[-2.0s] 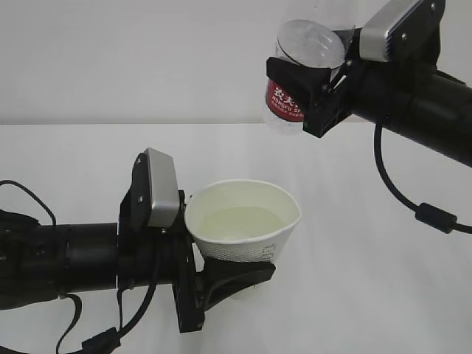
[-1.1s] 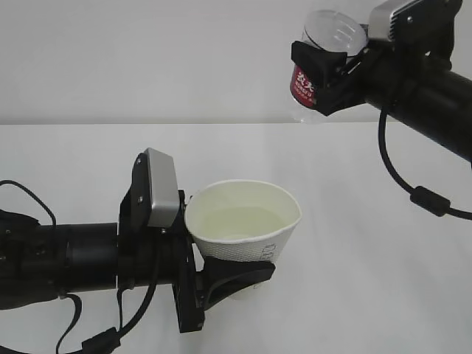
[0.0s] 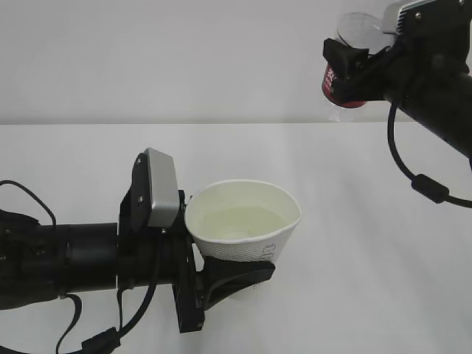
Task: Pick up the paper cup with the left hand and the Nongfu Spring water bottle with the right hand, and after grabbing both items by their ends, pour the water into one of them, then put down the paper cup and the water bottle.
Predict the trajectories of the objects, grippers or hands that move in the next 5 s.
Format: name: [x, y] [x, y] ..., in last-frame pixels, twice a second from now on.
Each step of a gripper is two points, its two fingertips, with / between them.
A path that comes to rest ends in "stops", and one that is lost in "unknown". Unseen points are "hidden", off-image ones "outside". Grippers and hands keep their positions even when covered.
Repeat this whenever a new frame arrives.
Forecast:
white paper cup: [242, 235] [242, 235] [242, 235] [228, 213] [213, 191] [198, 169] [148, 148] [104, 132] [75, 125] [64, 122] [62, 122]
clear water bottle with red label: [360, 41] [392, 38] [423, 35] [424, 36] [425, 37] [426, 38] [424, 44] [419, 55] [413, 71] [405, 91] [397, 118]
robot's left gripper: [254, 227]/[268, 264] [254, 227]/[268, 264] [254, 226]/[268, 264] [246, 209]/[263, 241] [228, 183]/[250, 206] [201, 163]/[224, 181] [148, 142]/[172, 154] [108, 132]/[133, 141] [76, 126]/[103, 132] [69, 124]/[96, 129] [65, 124]/[93, 129]
robot's right gripper: [332, 49]/[367, 37] [365, 44]/[400, 33] [395, 41]/[431, 31] [398, 41]/[434, 31] [397, 44]/[433, 35] [397, 45]/[433, 35] [396, 48]/[433, 38] [391, 62]/[426, 52] [383, 83]/[417, 74] [377, 100]/[409, 93] [370, 127]/[400, 121]

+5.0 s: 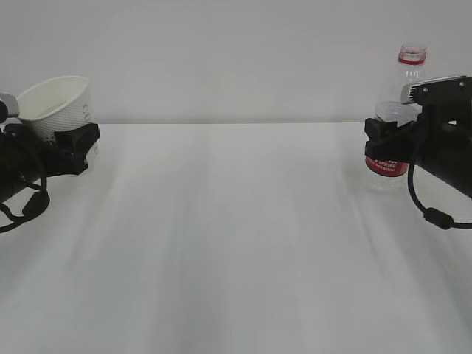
clear water bottle with red label: [396, 120] [395, 119] [395, 118] [391, 119] [388, 132] [388, 139] stops
robot's right gripper: [370, 129]/[400, 123] [369, 125]/[399, 119] [369, 124]/[399, 118] [364, 125]/[395, 118] [360, 121]/[397, 113] [361, 117]/[398, 108] [368, 93]/[407, 84] [375, 72]/[416, 64] [385, 73]/[427, 64] [394, 90]/[437, 81] [406, 130]/[451, 122]

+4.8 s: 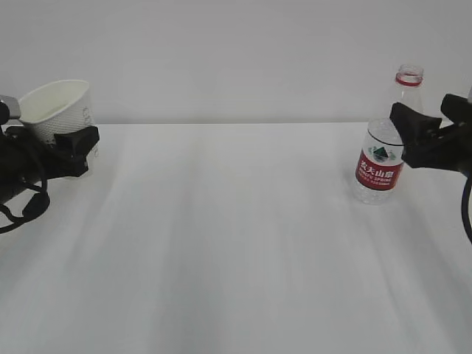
white paper cup: [62, 126] [62, 126] [52, 126] [23, 124] [9, 132] [24, 155] [30, 143] [37, 139] [38, 138] [36, 141] [35, 143]
robot's left gripper: [66, 128]/[93, 132] [66, 128]/[93, 132] [59, 127]/[86, 129] [17, 125]/[45, 125] [8, 128]/[36, 128] [21, 158]/[49, 158] [27, 145]/[54, 145] [34, 141]/[60, 141] [33, 139]/[59, 139] [23, 137]/[59, 135] [21, 142]/[60, 140]
robot's right gripper: [397, 115]/[441, 106] [411, 139]/[457, 132] [414, 137]/[460, 130] [415, 136]/[461, 130] [415, 136]/[461, 130] [414, 139]/[459, 133] [413, 144]/[458, 138] stops

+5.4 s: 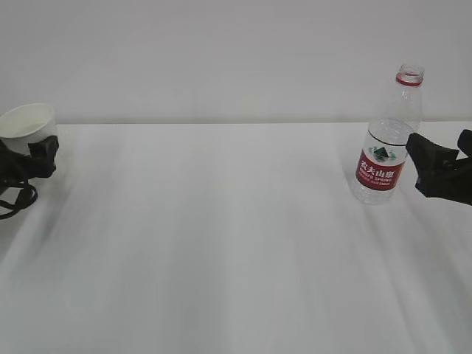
robot's left gripper: [11, 142]/[52, 141] outside/[39, 158] outside/[14, 150] outside outside outside outside outside outside outside outside
robot's right gripper: [413, 144]/[457, 139] [413, 144]/[457, 139] [418, 170]/[463, 166] [428, 159]/outside [451, 123]/outside [452, 110]/outside outside outside outside outside outside

